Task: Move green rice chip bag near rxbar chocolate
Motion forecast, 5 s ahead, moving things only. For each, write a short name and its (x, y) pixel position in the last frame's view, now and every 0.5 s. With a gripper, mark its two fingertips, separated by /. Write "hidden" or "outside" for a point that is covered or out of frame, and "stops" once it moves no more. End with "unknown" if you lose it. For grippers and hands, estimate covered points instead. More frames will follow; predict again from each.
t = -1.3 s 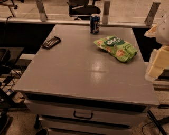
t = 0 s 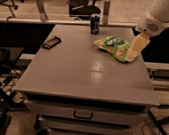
green rice chip bag: (116, 49) (116, 49) (116, 49) (116, 49) (117, 47) (109, 46) (98, 43) (84, 39) (73, 37) (68, 37) (68, 37)
robot gripper with tan fingers: (128, 60)/(134, 44) (123, 57)/(129, 42) (119, 55)/(125, 42) (118, 54)/(124, 43) (118, 53)/(121, 48) (113, 50)/(115, 47) (103, 47)/(105, 44) (90, 42)/(92, 39) (79, 40)/(81, 38) (74, 40)/(76, 37) (73, 41)/(75, 38)

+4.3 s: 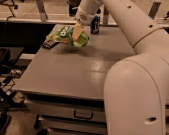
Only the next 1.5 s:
green rice chip bag: (68, 36) (68, 37) (68, 40) (68, 42)
robot gripper with tan fingers: (74, 40)/(76, 37) (73, 40)/(75, 38) (71, 42)/(74, 36) (69, 44)/(73, 35)

